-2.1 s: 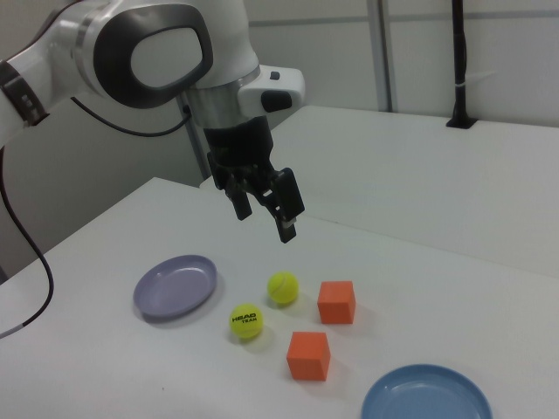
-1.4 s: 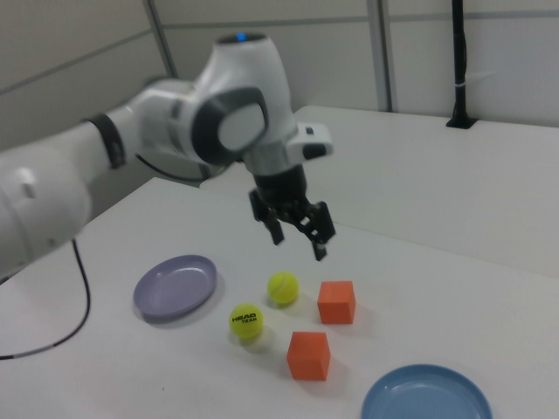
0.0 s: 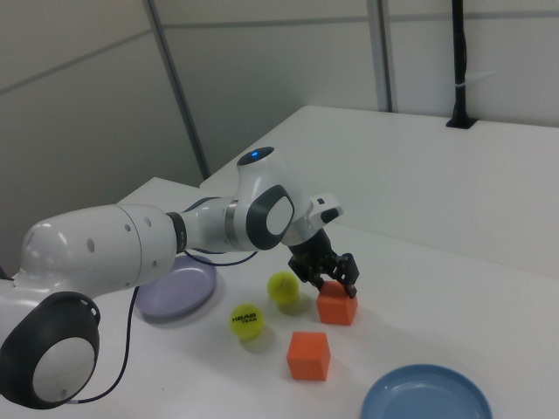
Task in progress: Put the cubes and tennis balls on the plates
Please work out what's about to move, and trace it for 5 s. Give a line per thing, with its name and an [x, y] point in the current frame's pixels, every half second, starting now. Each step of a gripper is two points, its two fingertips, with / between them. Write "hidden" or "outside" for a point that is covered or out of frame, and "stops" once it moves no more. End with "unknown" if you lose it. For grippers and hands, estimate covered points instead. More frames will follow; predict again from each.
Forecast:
orange cube: [337, 303] [372, 333] [406, 364] [433, 387] [433, 385] stops
orange cube: [308, 355] [308, 355] [308, 355] [308, 355] [308, 355] [308, 355] [310, 351] [313, 340] [324, 340] [362, 383] [389, 409]
gripper: [353, 297]/[327, 296] [363, 289]/[338, 287] [431, 351]/[403, 341] [444, 359]/[400, 345] [395, 329]/[353, 319] [305, 324]/[266, 321] [323, 346]/[285, 348] [328, 360]/[296, 363] [339, 322]/[312, 324] [386, 386]/[353, 379] [404, 417]/[365, 403]

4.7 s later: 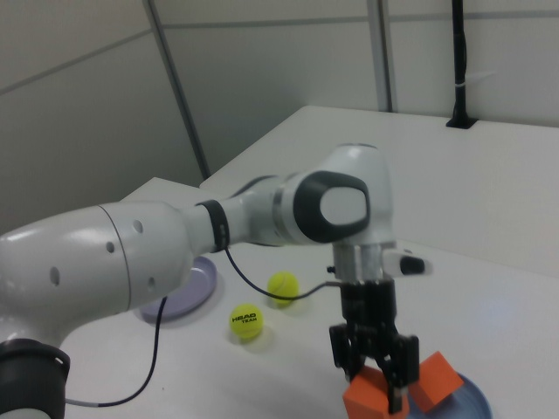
orange cube: [376, 399] [397, 414] stops
plain yellow tennis ball: [283, 288] [283, 288] [283, 288] [283, 288] [283, 288] [276, 282] [267, 275] [247, 276] [217, 282] [191, 287] [189, 289]
gripper: [396, 414]/[362, 404] [407, 401]/[361, 383] [376, 337]/[333, 320] [318, 259]/[283, 250] [306, 279]/[274, 276] [298, 290]/[266, 291] [293, 292]/[270, 293] [233, 253]/[210, 255] [194, 265]/[170, 267] [194, 241]/[164, 244] [224, 199]/[189, 196]

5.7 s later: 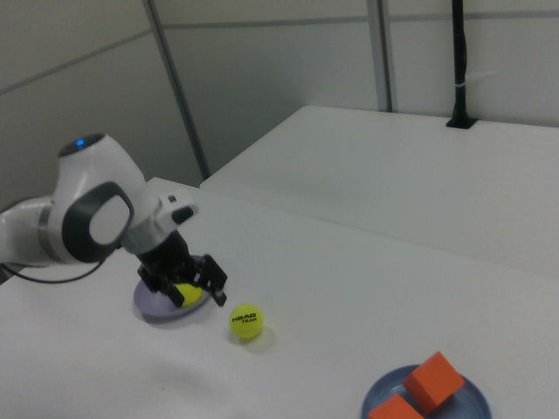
yellow tennis ball with HEAD logo: [246, 321] [248, 321] [251, 320] [242, 295] [220, 259] [175, 261] [171, 271] [168, 280] stops
gripper: [222, 301]/[183, 302] [256, 321]/[218, 321] [271, 314]/[234, 318] [260, 316]/[234, 320] [233, 251]/[208, 256] [188, 260]/[161, 264] [194, 241]/[160, 246] [223, 214]/[190, 220] [224, 211]/[185, 205] [240, 217]/[201, 206] [239, 214]/[200, 204]

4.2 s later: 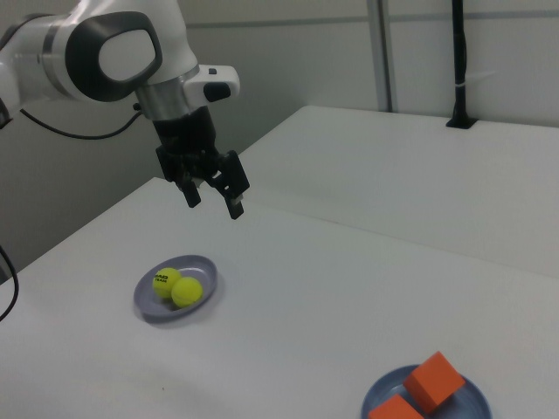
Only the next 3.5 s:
gripper: [237, 216]/[198, 206] [240, 215]/[201, 204] [240, 211]/[201, 200] [250, 221]/[211, 206] [260, 229]/[222, 212] [258, 239]/[220, 220] [249, 240]/[212, 220] [250, 240]/[212, 220]

